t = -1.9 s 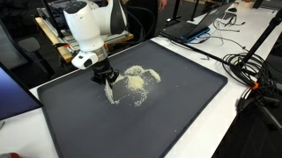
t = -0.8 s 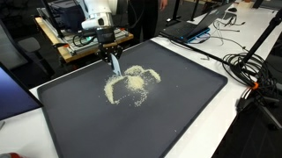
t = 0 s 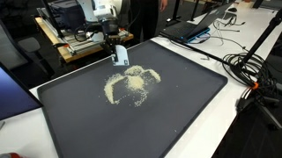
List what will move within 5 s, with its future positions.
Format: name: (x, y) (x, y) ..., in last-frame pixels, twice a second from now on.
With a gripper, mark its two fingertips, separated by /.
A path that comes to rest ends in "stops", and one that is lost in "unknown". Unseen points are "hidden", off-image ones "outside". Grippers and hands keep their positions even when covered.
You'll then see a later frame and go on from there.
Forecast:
white plastic scraper: (120, 56) (120, 55) (115, 56) (111, 56) (121, 41) (130, 27) (139, 15) (146, 12) (156, 13) (161, 22) (161, 34)
gripper: (118, 62)/(118, 62) (118, 61)/(119, 61) (108, 63)/(109, 63) (106, 60)/(107, 60) (115, 35)/(116, 35) (133, 21)/(133, 21) (135, 22)/(136, 22) (143, 18)/(144, 18) (153, 17)/(153, 17) (159, 26)/(159, 27) (158, 36)/(158, 36)

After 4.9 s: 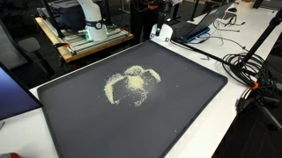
white plastic scraper: (161, 33) (162, 35) (163, 37) (162, 39) (162, 39) (161, 40) (162, 41) (161, 39) (160, 37) (158, 38) (154, 40)
gripper: (158, 35)/(158, 36) (158, 38)/(158, 38) (160, 38)/(160, 38) (159, 40)/(159, 40) (158, 40)/(158, 40) (159, 40)/(158, 40) (159, 42)/(158, 42) (159, 44)/(159, 44) (158, 39)/(158, 39) (152, 39)/(153, 39) (149, 42)/(149, 42)

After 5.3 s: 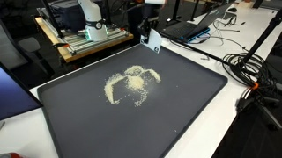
white plastic scraper: (152, 41) (148, 41) (145, 41) (136, 43) (124, 43) (119, 44) (116, 45) (114, 48) (112, 52) (112, 59) (112, 66)
gripper: (146, 43)/(147, 43) (142, 43)/(142, 43) (143, 41)/(143, 41) (132, 46)/(132, 46) (121, 45)/(121, 45) (116, 45)/(117, 45) (115, 45)/(116, 46) (112, 49)/(113, 49) (110, 50)/(111, 50) (114, 57)/(114, 57) (114, 65)/(115, 65)

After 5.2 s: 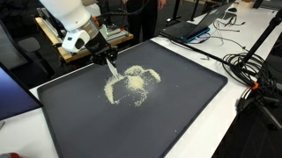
white plastic scraper: (112, 69) (108, 74) (108, 72) (109, 70) (110, 67) (110, 67) (107, 69) (101, 75) (97, 82) (93, 89) (85, 87)
gripper: (113, 67)/(114, 67) (111, 72)/(111, 71) (111, 71)/(112, 70) (113, 66)/(114, 66) (114, 66)/(114, 65) (112, 64)/(113, 64) (110, 66)/(110, 66) (107, 72)/(107, 72) (105, 82)/(105, 81) (101, 86)/(102, 86) (93, 85)/(93, 85)

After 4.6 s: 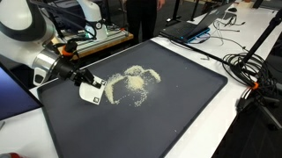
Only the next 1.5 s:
white plastic scraper: (92, 90) (84, 84) (88, 64) (101, 45)
gripper: (100, 87)/(100, 87) (91, 82)/(91, 82) (91, 66)/(92, 66) (107, 46)/(108, 46)

